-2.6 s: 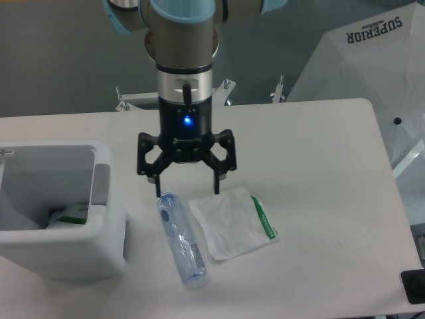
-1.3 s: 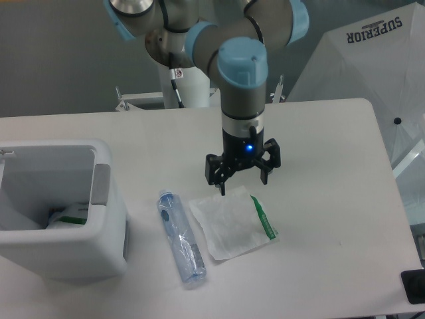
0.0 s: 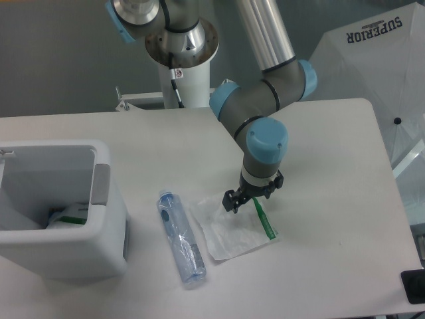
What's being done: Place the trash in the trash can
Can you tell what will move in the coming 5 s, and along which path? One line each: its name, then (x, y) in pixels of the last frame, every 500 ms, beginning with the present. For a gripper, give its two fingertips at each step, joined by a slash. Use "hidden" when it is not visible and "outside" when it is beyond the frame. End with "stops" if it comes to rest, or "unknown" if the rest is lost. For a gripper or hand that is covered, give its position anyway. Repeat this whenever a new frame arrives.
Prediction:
gripper: (266, 197)/(237, 211) (266, 197)/(238, 212) (265, 198)/(236, 212) (262, 199)/(233, 214) (260, 200)/(231, 215) (260, 201)/(232, 216) (261, 202)/(232, 217) (260, 204)/(233, 218) (258, 205)/(236, 217) (257, 206)/(237, 217) (251, 210)/(241, 215)

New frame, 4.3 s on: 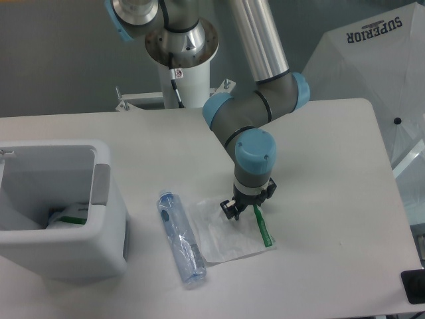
white plastic bag with green stripe: (230, 227) (230, 227) (236, 231) (247, 239) (290, 251) (204, 227) (119, 203) (68, 189) (40, 183) (38, 190) (41, 199)
gripper: (258, 206)/(237, 217) (253, 208)/(240, 215) (249, 211)/(245, 213) (257, 212)/(257, 212) (303, 215)/(303, 215) (276, 208)/(276, 208) (178, 171)/(178, 171) (78, 172)/(78, 172) (55, 177)/(55, 177) (54, 181)/(54, 181) (68, 181)/(40, 166)

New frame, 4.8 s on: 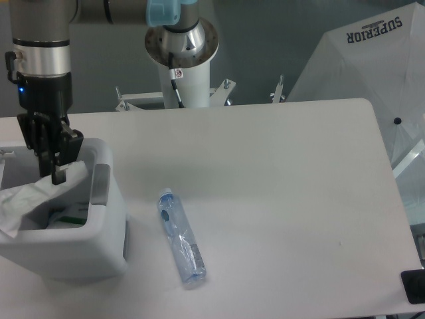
white plastic bag with green stripe: (37, 194) (51, 208) (62, 218) stops
gripper: (64, 185)/(46, 175) (69, 170)/(34, 155) (167, 169)/(115, 170) (226, 212)/(182, 223) (231, 242)/(192, 253) (221, 250)/(185, 259) (216, 255)/(179, 264) (212, 261)/(176, 269) (214, 261)/(178, 270) (209, 263)/(174, 271) (208, 264)/(175, 271)

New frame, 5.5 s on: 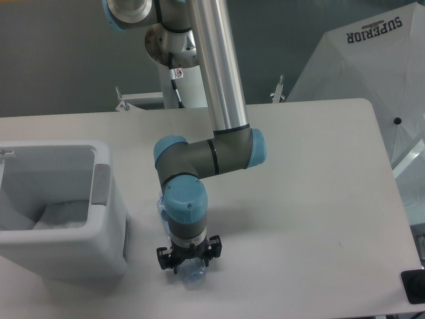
clear plastic bottle: (181, 239) (184, 238) (185, 237) (189, 240) (195, 244) (203, 247) (225, 241) (215, 214) (152, 213) (88, 212) (32, 211)
gripper: (206, 264)/(177, 270) (204, 264)/(178, 270) (204, 264)/(178, 270) (204, 263)/(179, 269) (206, 263)/(181, 269) (231, 280)/(201, 289) (262, 266)/(227, 281) (253, 225)/(209, 241) (182, 211)/(131, 222) (97, 221)/(43, 227) (48, 240)/outside

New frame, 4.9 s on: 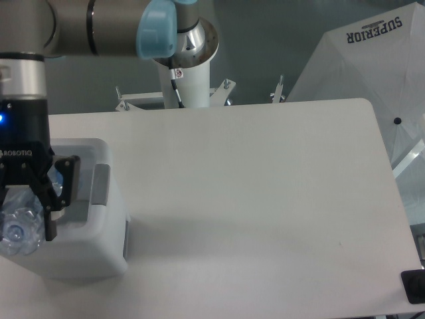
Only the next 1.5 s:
clear plastic bottle: (32, 211) (32, 212) (58, 216) (70, 221)
gripper: (50, 239)/outside (46, 241)/outside (51, 235)/outside (103, 229)/(40, 234)

